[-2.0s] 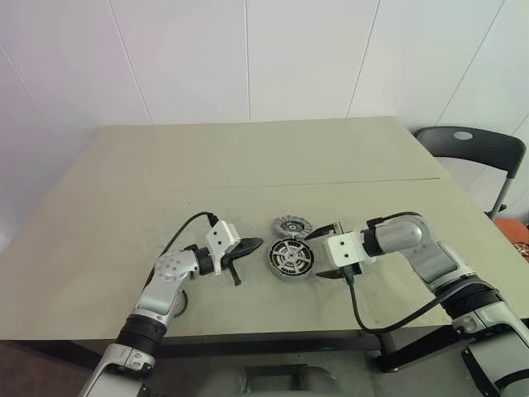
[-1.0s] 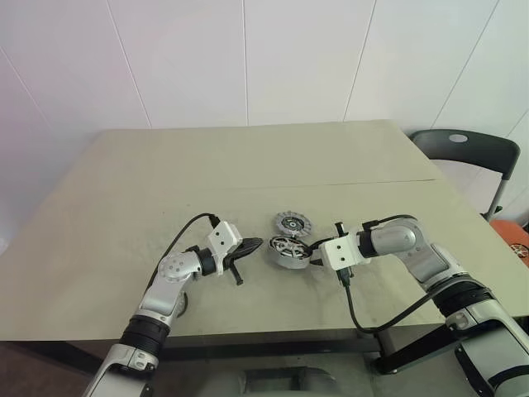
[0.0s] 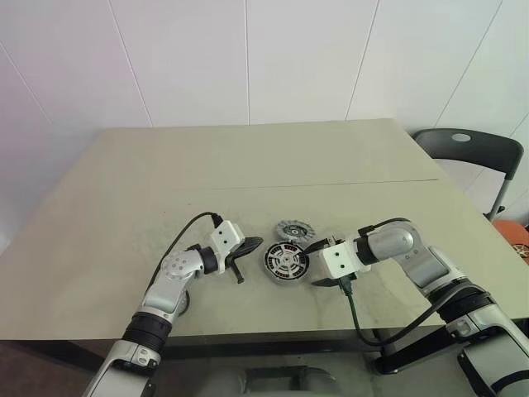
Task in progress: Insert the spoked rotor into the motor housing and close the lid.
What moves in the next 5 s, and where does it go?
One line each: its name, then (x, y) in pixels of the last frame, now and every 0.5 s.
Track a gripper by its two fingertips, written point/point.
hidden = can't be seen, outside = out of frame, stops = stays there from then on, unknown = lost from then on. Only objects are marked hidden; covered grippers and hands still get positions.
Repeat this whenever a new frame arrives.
spoked rotor: (286, 261) (288, 255) (292, 245) (300, 265) (296, 265) (295, 264) (298, 265) (299, 265) (298, 265) (298, 265) (298, 258)
round grey motor housing: (286, 263) (288, 258) (292, 246) (299, 267) (295, 267) (294, 266) (298, 267) (299, 267) (298, 267) (298, 267) (298, 261)
round grey lid: (295, 231) (303, 235) (324, 246) (337, 254) (334, 251) (333, 253) (336, 255) (339, 256) (336, 253) (329, 245) (322, 223)
left gripper: (262, 238)/(263, 241) (264, 239)/(265, 242) (265, 241)/(266, 242) (266, 243)/(267, 246) (260, 256)/(261, 259) (261, 256)/(263, 257) stops
right gripper: (298, 254)/(311, 284) (302, 254)/(307, 274) (305, 256)/(303, 265) (308, 281)/(315, 287) (303, 281)/(310, 287) (300, 258)/(306, 280) (324, 264)/(331, 273) (335, 271)/(341, 276) (332, 263)/(338, 275) (328, 240)/(332, 250) (328, 212)/(331, 214)

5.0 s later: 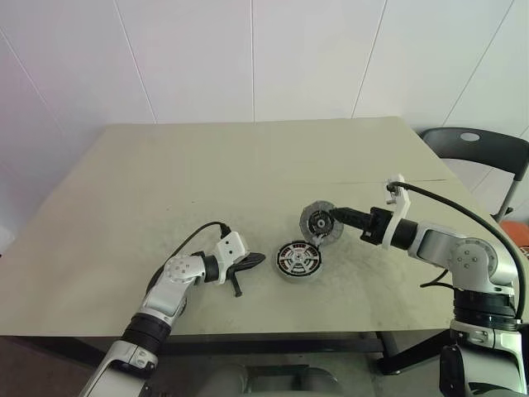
round grey lid: (322, 223) (318, 228) (319, 242) (304, 262) (303, 262) (301, 259) (299, 254) (301, 254) (302, 254) stops
left gripper: (264, 255)/(265, 257) (264, 254)/(266, 256) (264, 253)/(266, 256) (265, 253)/(267, 256) (274, 241)/(275, 244) (267, 241)/(268, 244) (262, 241)/(264, 243) stops
right gripper: (328, 212)/(331, 214) (324, 218)/(325, 222) (327, 232)/(324, 240) (323, 215)/(312, 244) (314, 240)/(304, 270) (302, 238)/(292, 266) (297, 237)/(288, 261) (299, 237)/(290, 260) (299, 237)/(289, 260) (300, 237)/(290, 261) (301, 239)/(293, 264)

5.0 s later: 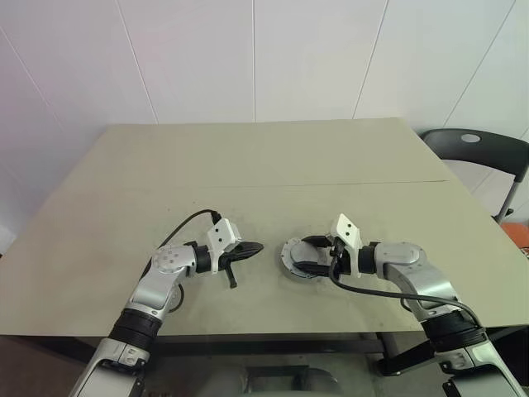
round grey motor housing: (303, 259) (302, 259) (301, 258) (304, 260) (303, 261) (307, 266) (305, 267) (306, 267) (306, 266) (297, 263) (287, 260)
round grey lid: (304, 257) (303, 257) (303, 254) (306, 256) (305, 258) (308, 263) (305, 263) (307, 264) (307, 263) (297, 260) (287, 257)
left gripper: (262, 245)/(264, 247) (262, 245)/(264, 247) (262, 247)/(264, 249) (262, 247)/(264, 250) (285, 238)/(287, 241) (306, 247)/(308, 250) (313, 256)/(314, 260) (312, 258)/(313, 261) (312, 258)/(313, 261) (298, 252)/(300, 255) (296, 246)/(297, 249)
right gripper: (301, 239)/(293, 264) (300, 240)/(292, 265) (300, 236)/(291, 260) (303, 238)/(294, 264) (302, 240)/(293, 265) (304, 245)/(296, 270) (310, 247)/(300, 274) (329, 256)/(317, 277) (329, 269)/(319, 277) (301, 256)/(308, 259) (296, 248)/(301, 254)

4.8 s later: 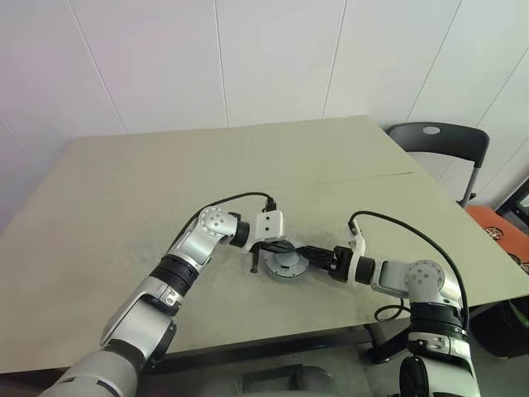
round grey motor housing: (287, 261) (287, 260) (290, 246) (292, 233) (296, 216) (293, 197) (286, 187) (279, 190) (276, 188) (272, 184) (267, 181)
round grey lid: (287, 257) (287, 256) (290, 243) (292, 230) (296, 212) (293, 193) (286, 183) (279, 185) (276, 184) (272, 180) (267, 178)
left gripper: (294, 247)/(295, 250) (298, 244)/(299, 247) (282, 217)/(284, 219) (267, 190)/(268, 191) (262, 178)/(261, 181) (277, 185)/(274, 191) (287, 183)/(282, 191) (287, 179)/(282, 188) (283, 177)/(279, 186) (278, 173)/(274, 182) (272, 170)/(268, 180)
right gripper: (295, 250)/(301, 256) (297, 245)/(302, 252) (302, 231)/(305, 240) (307, 218)/(309, 227) (313, 202)/(314, 212) (312, 186)/(310, 197) (306, 176)/(303, 189) (300, 178)/(297, 190) (297, 177)/(294, 189) stops

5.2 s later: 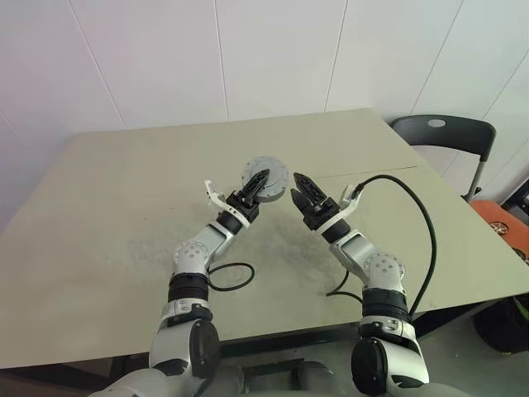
round grey motor housing: (265, 180) (223, 188) (180, 200) (151, 210) (152, 213) (152, 213) (155, 212) stops
round grey lid: (265, 177) (223, 185) (180, 197) (150, 207) (151, 210) (151, 210) (155, 208) stops
left gripper: (269, 169)/(266, 179) (229, 176)/(228, 187) (186, 188)/(188, 199) (160, 192)/(160, 208) (128, 208)/(137, 227) (169, 164)/(200, 162) (228, 201)/(249, 224) (232, 206)/(253, 231) (234, 207)/(255, 232) stops
right gripper: (294, 173)/(291, 189) (297, 176)/(297, 189) (303, 179)/(305, 189) (306, 182)/(309, 189) (306, 185)/(310, 193) (321, 203)/(308, 208) (318, 194)/(300, 215) (317, 205)/(300, 228) (320, 207)/(303, 230) stops

